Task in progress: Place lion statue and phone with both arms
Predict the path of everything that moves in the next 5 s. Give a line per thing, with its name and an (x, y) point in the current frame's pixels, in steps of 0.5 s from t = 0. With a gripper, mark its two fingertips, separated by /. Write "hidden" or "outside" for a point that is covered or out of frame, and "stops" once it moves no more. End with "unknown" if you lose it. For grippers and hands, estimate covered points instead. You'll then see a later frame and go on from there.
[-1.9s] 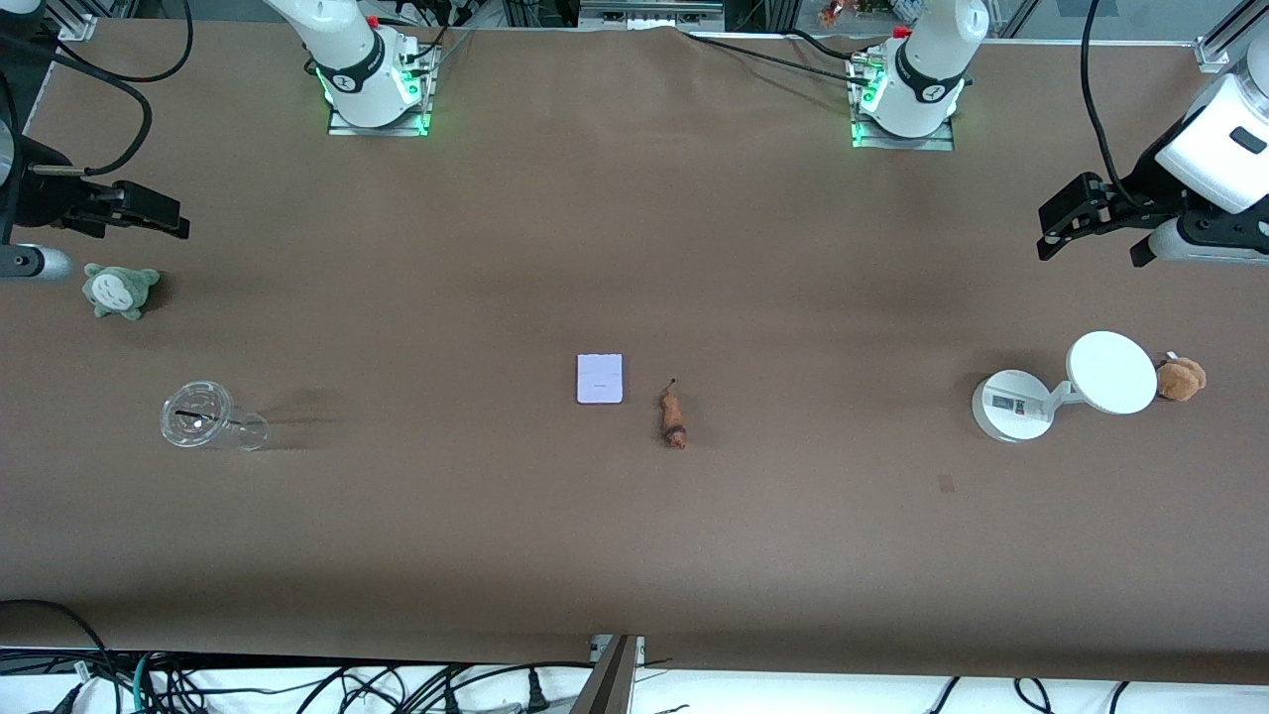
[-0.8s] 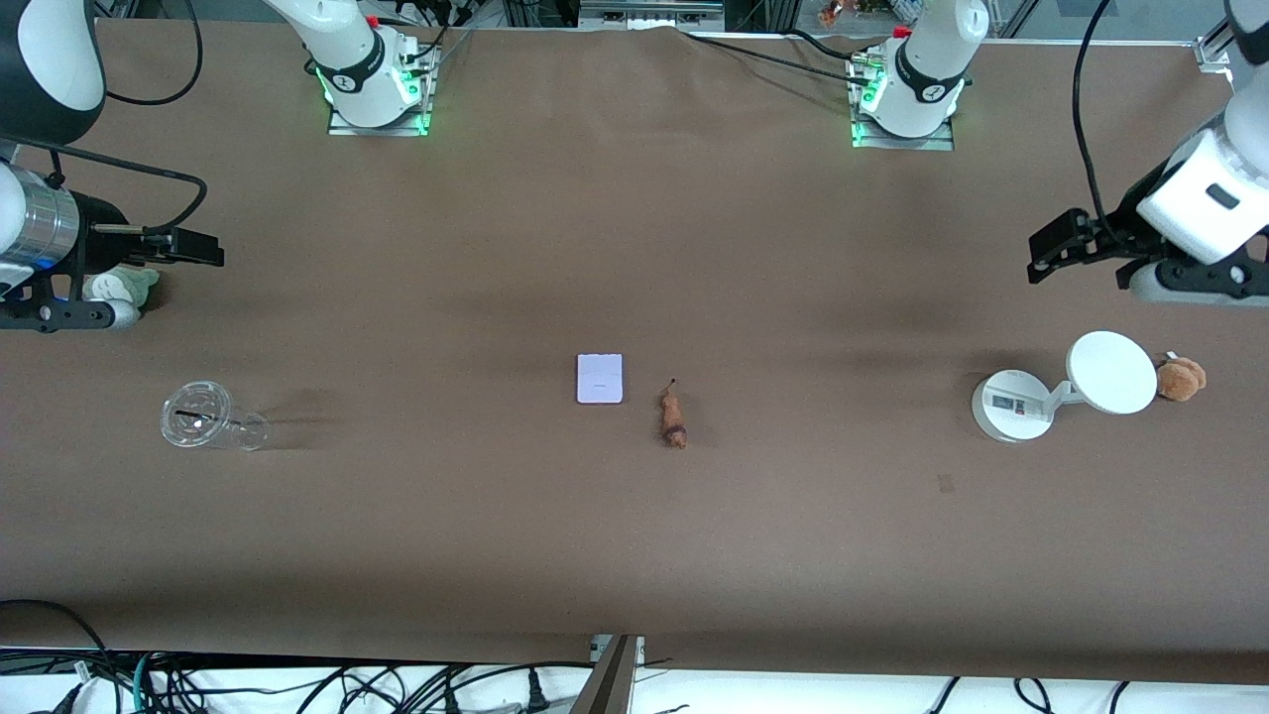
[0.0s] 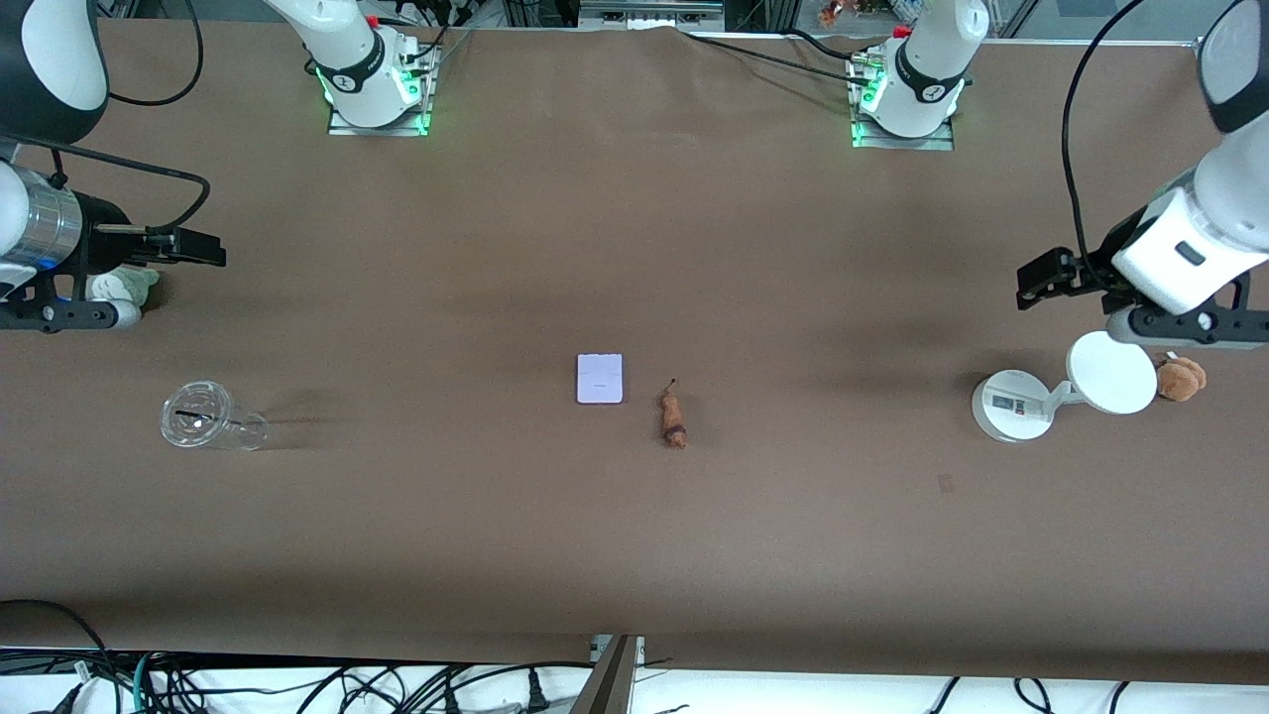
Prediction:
brown lion statue: (674, 416) (674, 416) (674, 416) (674, 416) hidden hidden hidden hidden (892, 456) (904, 417) (911, 413)
robot's left gripper: (1022, 300)/(1101, 305) (1001, 335)/(1074, 339) (908, 344)/(975, 347) (704, 396)/(758, 387) (649, 409)/(702, 396) (651, 426)/(690, 416) (666, 434)/(687, 430) (762, 482)/(784, 480) (872, 475)/(892, 473) (894, 433)/(914, 432) (899, 428)/(919, 427)
robot's right gripper: (148, 259)/(220, 259) (149, 261)/(221, 261) (149, 261)/(221, 261) (150, 261)/(221, 262) (149, 264)/(220, 264) (159, 272)/(230, 271) (198, 298)/(266, 295) (276, 363)/(338, 364) (427, 381)/(484, 389) (525, 382)/(577, 391) (559, 384)/(610, 390)

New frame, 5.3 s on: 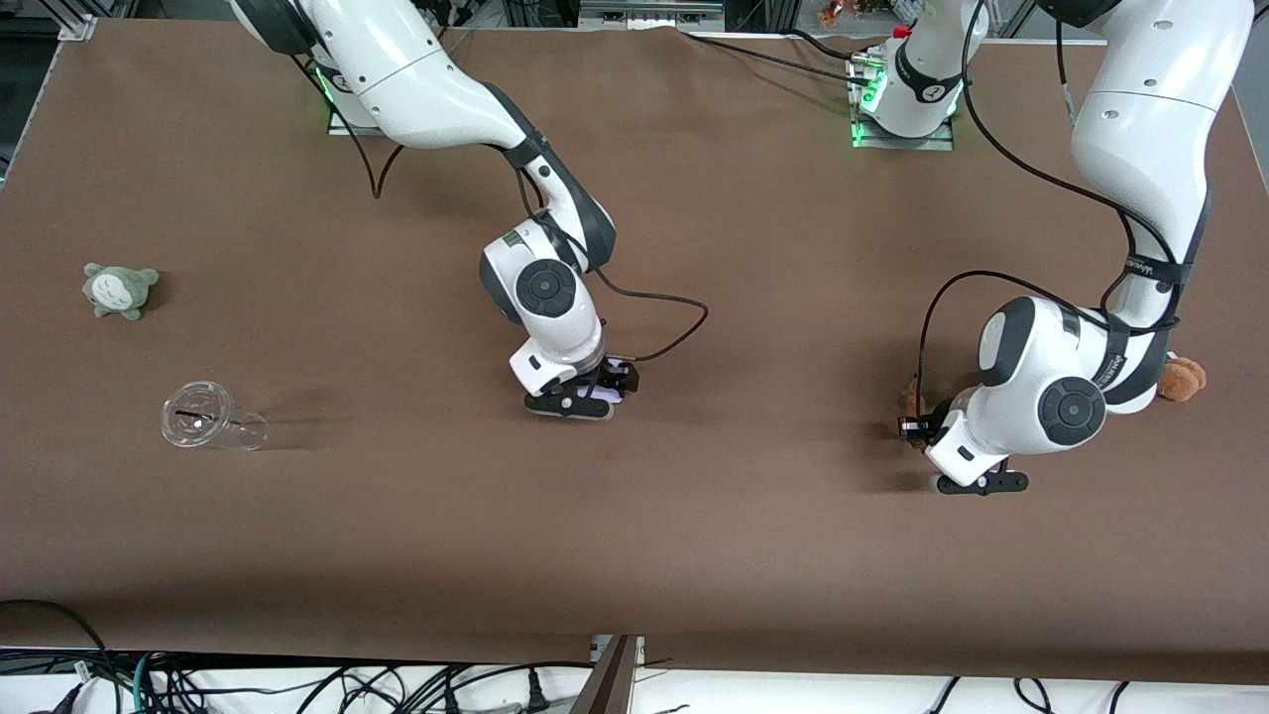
lavender folded phone: (599, 379) (599, 379) (585, 392) (521, 412) (401, 423) (341, 422) (327, 425) (313, 428) stops
robot's left gripper: (904, 429)/(924, 428) (905, 429)/(929, 428) (903, 422)/(956, 418) (963, 373)/(1028, 368) (1060, 291)/(1138, 287) (1091, 261)/(1174, 262) (1107, 220)/(1192, 220) (1102, 227)/(1183, 226) (1118, 242)/(1198, 237) (1119, 242)/(1199, 238) (1112, 253)/(1190, 247)
robot's right gripper: (570, 386)/(621, 392) (575, 386)/(626, 389) (577, 389)/(621, 391) (494, 422)/(541, 427) (360, 430)/(408, 436) (311, 423)/(358, 429) (296, 424)/(342, 430) (287, 434)/(333, 439) (286, 439)/(337, 443) (249, 443)/(309, 446) (159, 386)/(233, 390)

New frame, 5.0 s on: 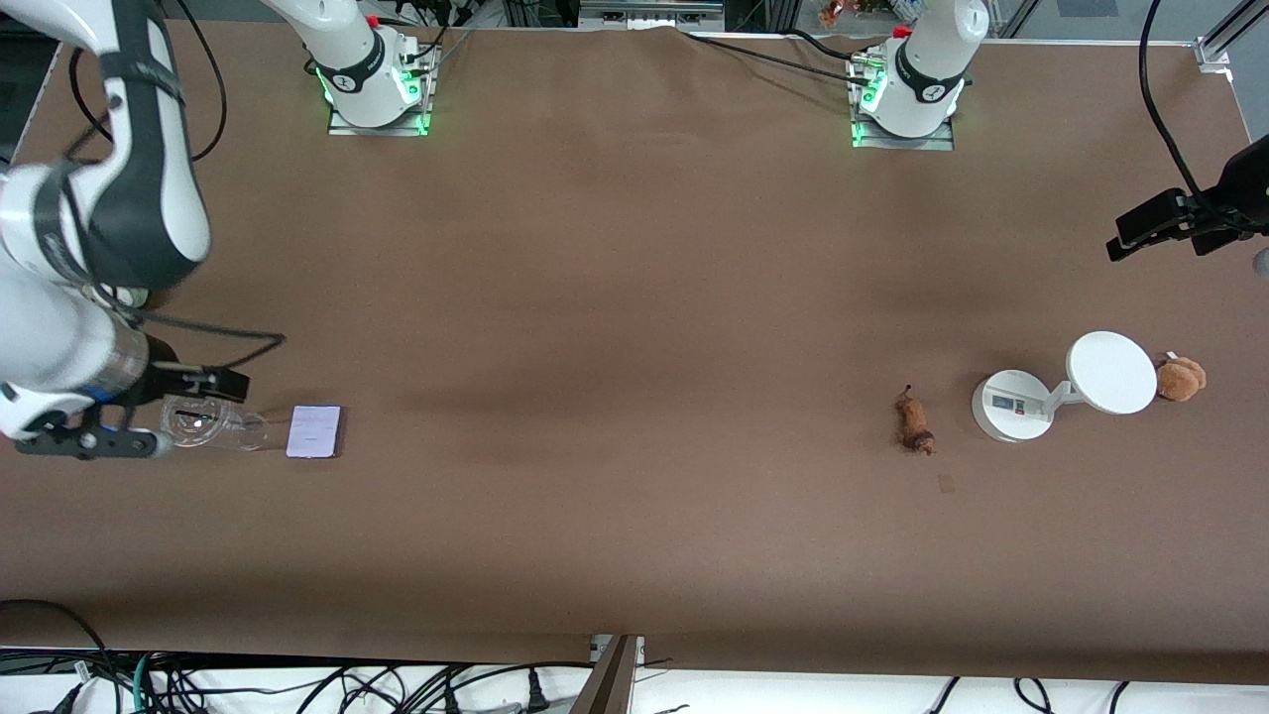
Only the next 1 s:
robot's right gripper: (166, 390)/(238, 395) (110, 288)/(193, 293) (62, 238)/(144, 247)

